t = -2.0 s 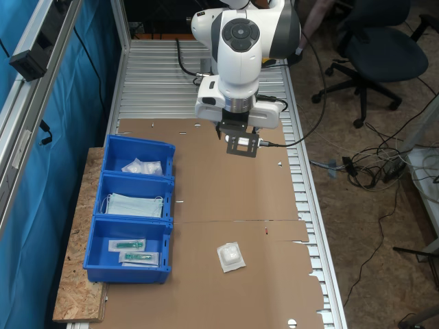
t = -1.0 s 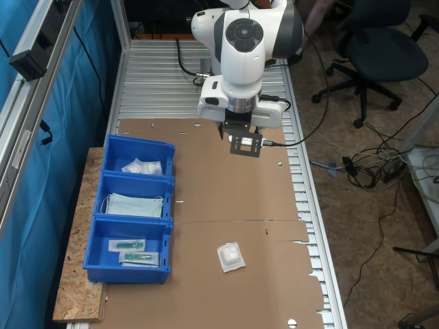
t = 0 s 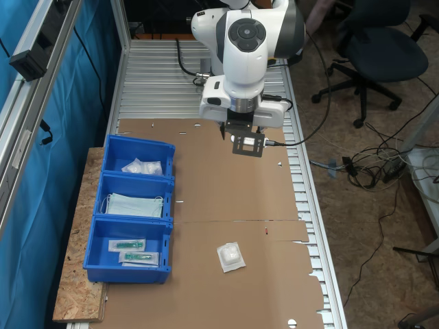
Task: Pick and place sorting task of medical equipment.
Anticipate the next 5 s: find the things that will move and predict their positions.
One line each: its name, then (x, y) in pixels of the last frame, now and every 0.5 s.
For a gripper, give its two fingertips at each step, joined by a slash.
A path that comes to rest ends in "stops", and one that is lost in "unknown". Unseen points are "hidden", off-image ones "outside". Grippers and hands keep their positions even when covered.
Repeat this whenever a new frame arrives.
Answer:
gripper: (225, 137)/(254, 141) (230, 141)/(260, 144) (226, 157)/(257, 161) (221, 167)/(252, 171) (224, 189)/(254, 193) (224, 215)/(251, 219) (224, 235)/(251, 239) (224, 246)/(249, 250) (222, 247)/(247, 252) (220, 249)/(245, 255) (219, 254)/(244, 259)

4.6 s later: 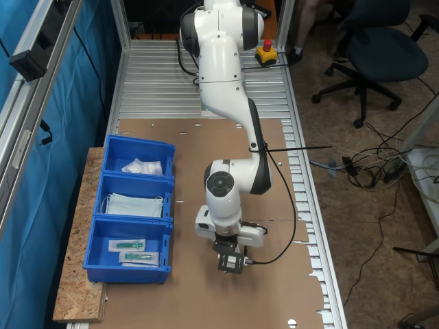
white gauze packet: (231, 257) (231, 257) (231, 257) (231, 257) (231, 257) (231, 257) (230, 257) (228, 247) (215, 210) (195, 160) (166, 147)
gripper: (220, 251)/(245, 256) (220, 254)/(244, 259) (219, 254)/(244, 260) (219, 255)/(244, 260) (219, 255)/(244, 260) (221, 255)/(242, 259) (228, 257)/(235, 259) (229, 251)/(233, 251) (217, 209)/(221, 210) (196, 152)/(200, 153) (169, 141)/(172, 143)

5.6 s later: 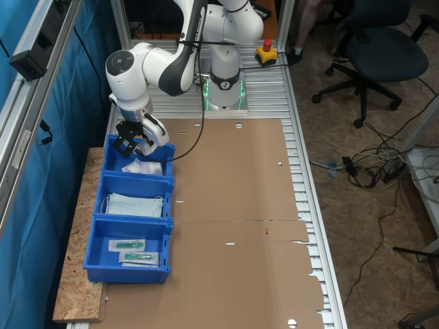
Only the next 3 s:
white gauze packet: (142, 147) (140, 149) (138, 155) (135, 161) (133, 167) stops
gripper: (148, 143)/(151, 145) (145, 146)/(147, 148) (144, 147)/(146, 149) (143, 147)/(146, 150) (138, 144)/(150, 154) (135, 143)/(153, 156) (161, 143)/(185, 154)

